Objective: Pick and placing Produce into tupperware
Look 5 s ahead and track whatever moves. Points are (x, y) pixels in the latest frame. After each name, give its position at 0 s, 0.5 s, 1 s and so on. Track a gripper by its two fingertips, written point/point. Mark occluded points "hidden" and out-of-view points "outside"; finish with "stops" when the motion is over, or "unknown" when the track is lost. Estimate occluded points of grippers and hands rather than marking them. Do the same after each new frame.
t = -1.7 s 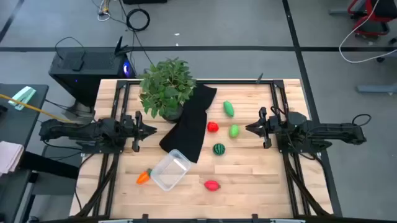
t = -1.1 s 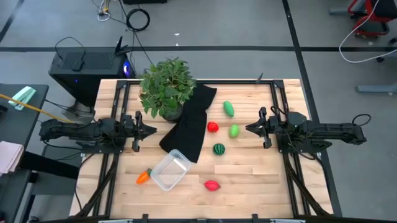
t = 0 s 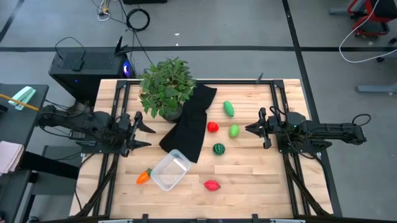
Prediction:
robot's left gripper: (156, 133)/(152, 144) (146, 147)/(145, 154) (129, 160)/(134, 166) (135, 169)/(141, 176) (136, 170)/(143, 179) (136, 173)/(144, 181) (138, 174)/(145, 183) (141, 173)/(147, 182) stops

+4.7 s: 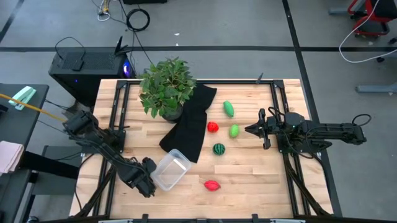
robot's left gripper: (142, 173)/(147, 181) (142, 175)/(146, 181) (140, 177)/(143, 183) (138, 175)/(141, 182) (133, 172)/(136, 179) (142, 166)/(145, 173) (161, 159)/(162, 167) (172, 158)/(172, 165) (173, 159)/(172, 166) (176, 160)/(175, 168) (176, 161)/(174, 168)

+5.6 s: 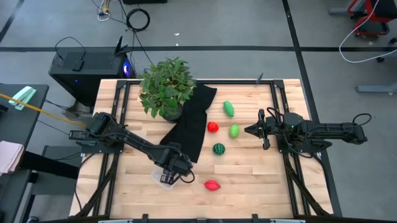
robot's left gripper: (175, 161)/(173, 169) (174, 161)/(172, 170) (174, 160)/(172, 169) (181, 158)/(179, 168) (154, 135)/(153, 145) (153, 146)/(150, 155) (158, 137)/(155, 145) (155, 135)/(153, 142) (154, 139)/(154, 140) stops
robot's right gripper: (244, 131)/(244, 129) (244, 131)/(244, 129) (244, 131)/(244, 129) (244, 131)/(244, 129) (244, 131)/(244, 129) (244, 131)/(244, 129) (244, 131)/(244, 129) (244, 131)/(244, 129) (244, 131)/(244, 129) (244, 128)/(244, 123) (243, 114)/(246, 104)

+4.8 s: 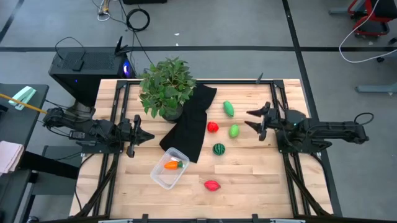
robot's right gripper: (244, 121)/(246, 111) (232, 109)/(237, 99) (223, 106)/(230, 97) (225, 103)/(233, 96) (225, 110)/(232, 104) (225, 111)/(233, 105) (224, 112)/(231, 105) (226, 114)/(234, 108) stops

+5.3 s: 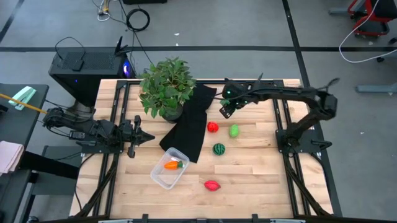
green toy corn with yellow tip: (227, 103) (216, 113) (204, 128) (193, 139) (184, 147) (174, 156) (169, 162) (169, 165) (169, 165) (170, 164) (170, 170)
robot's right gripper: (225, 110)/(230, 105) (213, 120)/(216, 114) (201, 137)/(203, 129) (184, 152)/(184, 143) (177, 157)/(177, 148) (171, 164)/(170, 155) (170, 171)/(169, 163) (170, 171)/(168, 162) (171, 169)/(170, 161) (172, 170)/(170, 160) (173, 173)/(170, 162)

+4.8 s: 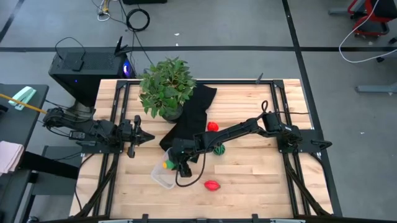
green toy corn with yellow tip: (170, 164) (171, 176) stops
robot's right gripper: (172, 171)/(170, 161) (173, 173)/(170, 161) (170, 171)/(167, 159) (183, 154)/(181, 141) (194, 137)/(193, 123) (232, 121)/(237, 108) (242, 128)/(245, 116) (238, 120)/(243, 111) (233, 124)/(241, 121) (230, 118)/(237, 116) (233, 125)/(242, 123)

